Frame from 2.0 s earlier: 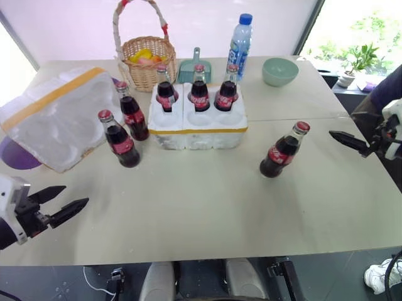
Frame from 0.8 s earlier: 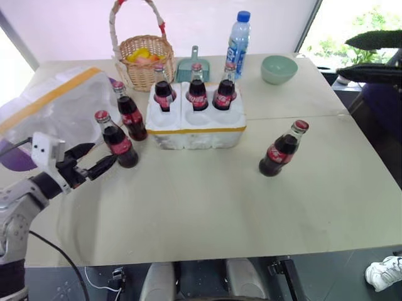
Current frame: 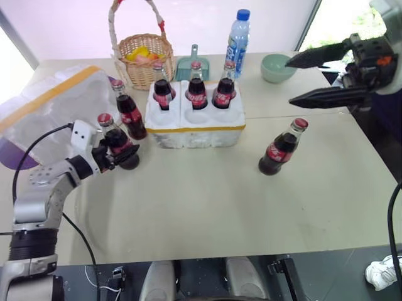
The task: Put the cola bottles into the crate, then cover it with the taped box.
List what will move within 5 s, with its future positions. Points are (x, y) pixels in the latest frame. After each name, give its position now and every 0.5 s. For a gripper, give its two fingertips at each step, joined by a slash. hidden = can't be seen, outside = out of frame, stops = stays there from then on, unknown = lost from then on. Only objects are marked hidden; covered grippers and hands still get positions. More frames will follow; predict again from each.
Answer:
glass cola bottle: (120, 142) (168, 82) (200, 80) (205, 98) (204, 107) stops
glass cola bottle: (133, 114) (138, 109) (138, 109) (138, 109) (138, 109) (138, 109) (138, 109) (137, 109) (125, 109) (142, 87) (163, 79)
white foam box with yellow tape and purple handles: (57, 117) (63, 111) stops
left gripper: (117, 134)/(139, 146) (178, 79)/(197, 90) (205, 75)/(220, 84) (207, 97)/(222, 108) (212, 90)/(229, 113) (179, 95)/(198, 113) (146, 100)/(167, 112) (131, 101)/(152, 111) (126, 107)/(143, 115) (146, 87)/(163, 97) (168, 80)/(183, 92)
right gripper: (285, 65)/(288, 102) (286, 64)/(283, 98) (287, 76)/(281, 107) (290, 72)/(281, 101) (285, 78)/(275, 107) (282, 77)/(272, 106) (279, 76)/(269, 104) (278, 76)/(268, 105) (281, 81)/(271, 110) stops

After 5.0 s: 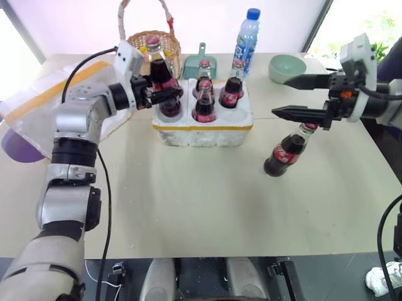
glass cola bottle: (206, 107) (206, 107) (206, 107) (206, 107) (206, 107) (206, 107) (206, 107) (202, 109) (200, 109) (198, 108) (196, 108)
glass cola bottle: (163, 79) (170, 100) (170, 107) (170, 107) (170, 107) (170, 107) (173, 108) (168, 108) (165, 108) (163, 108) (161, 108)
glass cola bottle: (289, 151) (289, 151) (289, 151) (287, 151) (285, 150) (285, 150) (290, 145) (271, 91) (247, 80) (238, 91) (230, 103)
white foam box with yellow tape and purple handles: (65, 111) (65, 111) (65, 111) (67, 112) (68, 113) (68, 113) (68, 113) (63, 113) (61, 114) (59, 115) (57, 116)
left gripper: (168, 80)/(183, 92) (172, 102)/(186, 113) (168, 90)/(187, 104) (182, 112)/(194, 134) (195, 134)/(201, 164) (194, 130)/(202, 157) (192, 127)/(201, 152) (195, 126)/(203, 154) (196, 125)/(204, 154) outside outside
right gripper: (283, 83)/(271, 111) (283, 82)/(271, 109) (289, 80)/(276, 109) (309, 119)/(291, 138) (329, 157)/(305, 167) (305, 151)/(281, 161) (295, 141)/(275, 147) (273, 89)/(254, 97) (258, 72)/(242, 86) (270, 68)/(258, 90) (282, 63)/(275, 94)

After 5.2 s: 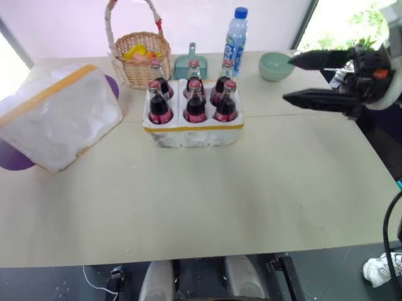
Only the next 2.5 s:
glass cola bottle: (195, 108) (197, 108) (199, 107) (201, 107) stops
glass cola bottle: (226, 107) (228, 107) (230, 107) (232, 107) stops
white foam box with yellow tape and purple handles: (56, 116) (57, 115) (58, 114) (65, 84) (117, 39) (195, 46)
left gripper: outside outside (26, 143)/(33, 155) (35, 119)/(42, 131) (80, 72)/(86, 85) (143, 64)/(147, 77)
right gripper: (287, 61)/(282, 96) (291, 57)/(285, 92) (299, 57)/(289, 92) (305, 65)/(292, 97) (312, 79)/(296, 104) (317, 82)/(298, 102)

